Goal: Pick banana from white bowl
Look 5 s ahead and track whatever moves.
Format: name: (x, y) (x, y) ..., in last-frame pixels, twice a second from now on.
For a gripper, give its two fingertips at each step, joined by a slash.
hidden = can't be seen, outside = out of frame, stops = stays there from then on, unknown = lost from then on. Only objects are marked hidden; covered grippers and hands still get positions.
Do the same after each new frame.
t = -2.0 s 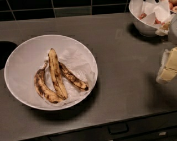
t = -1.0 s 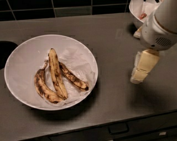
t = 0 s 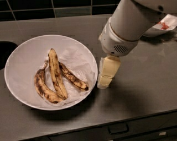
robot gripper with yellow fingers: (101, 87)/(100, 41) (90, 90)/(91, 45) (84, 91)/(87, 45) (80, 91)/(84, 44) (76, 91)/(81, 42) (65, 88)/(81, 42) (50, 84)/(79, 45) (43, 83)/(75, 45) (38, 84)/(72, 46) (29, 89)/(66, 52) (23, 94)/(62, 58)

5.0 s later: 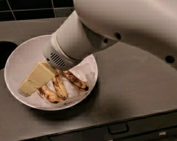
robot gripper with yellow fingers: (23, 94)/(62, 58) (22, 94)/(63, 58) (23, 93)/(65, 59) (23, 90)/(67, 58) (21, 88)/(67, 58) (18, 85)/(65, 57) (16, 82)/(64, 55) (18, 82)/(66, 56) (22, 83)/(67, 58) (25, 82)/(68, 58) (25, 80)/(68, 57)

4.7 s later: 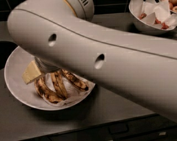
robot gripper with yellow fingers: (25, 81)/(69, 58) (25, 79)/(68, 56) (25, 77)/(68, 54) (29, 75)/(69, 54) (36, 72)/(72, 54) (41, 70)/(72, 55) (45, 68)/(65, 58) (49, 65)/(59, 61) (49, 65)/(58, 61) (48, 64)/(57, 61) (47, 63)/(56, 60)

